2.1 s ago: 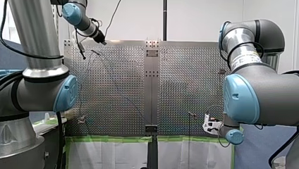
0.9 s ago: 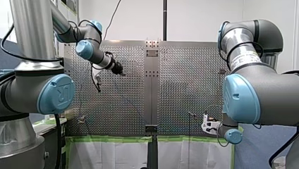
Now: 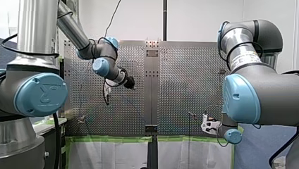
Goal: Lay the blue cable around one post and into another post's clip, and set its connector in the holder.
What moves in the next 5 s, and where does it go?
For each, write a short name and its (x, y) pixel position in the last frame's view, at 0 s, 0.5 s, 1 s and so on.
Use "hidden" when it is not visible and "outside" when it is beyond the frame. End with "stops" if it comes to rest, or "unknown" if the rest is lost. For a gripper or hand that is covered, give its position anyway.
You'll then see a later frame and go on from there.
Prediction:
robot's left gripper: (134, 85) (142, 91) (152, 90) (152, 98) (157, 104) (158, 113) (159, 120) (161, 132) (162, 143) (162, 141) (165, 136)

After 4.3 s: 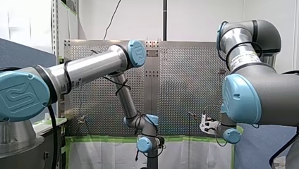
robot's left gripper: (162, 142) (162, 138) (167, 135) (167, 130) (164, 129) (164, 129) (164, 129) (164, 129) (164, 129) (163, 129) (160, 129)

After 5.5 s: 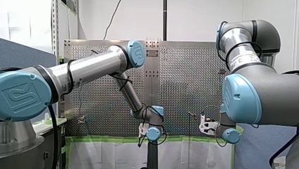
blue cable: (128, 99) (128, 99) (128, 99) (129, 99) (131, 98) (133, 97) (134, 96) stops
robot's left gripper: (161, 129) (162, 129) (162, 129) (168, 130) (175, 129) (180, 126) (184, 125) (188, 123) (188, 122) (188, 121) (187, 119)
robot's right gripper: (209, 123) (209, 123) (209, 123) (210, 123) (214, 123) (219, 124) (223, 123) (225, 123) (227, 123) (229, 122) (227, 120)

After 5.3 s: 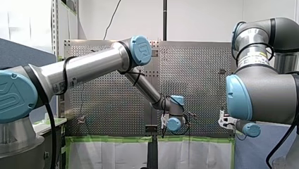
robot's left gripper: (185, 119) (182, 119) (181, 119) (181, 118) (181, 117) (181, 116) (181, 115) (181, 117) stops

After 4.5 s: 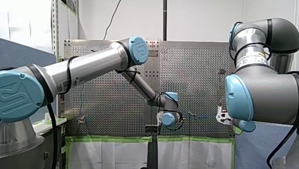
robot's left gripper: (179, 116) (179, 116) (179, 117) (181, 118) (188, 119) (192, 117) (191, 118) (188, 119) (186, 122) (186, 122) (187, 117)

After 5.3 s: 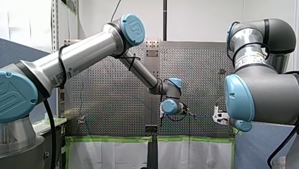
robot's left gripper: (185, 110) (177, 103) (171, 98) (167, 91) (161, 83) (155, 75) (146, 70) (140, 66) (137, 82) (131, 94) (125, 104)
robot's right gripper: (221, 115) (221, 115) (221, 115) (220, 115) (219, 115) (219, 115) (219, 114) (218, 114) (218, 114) (220, 113) (219, 103)

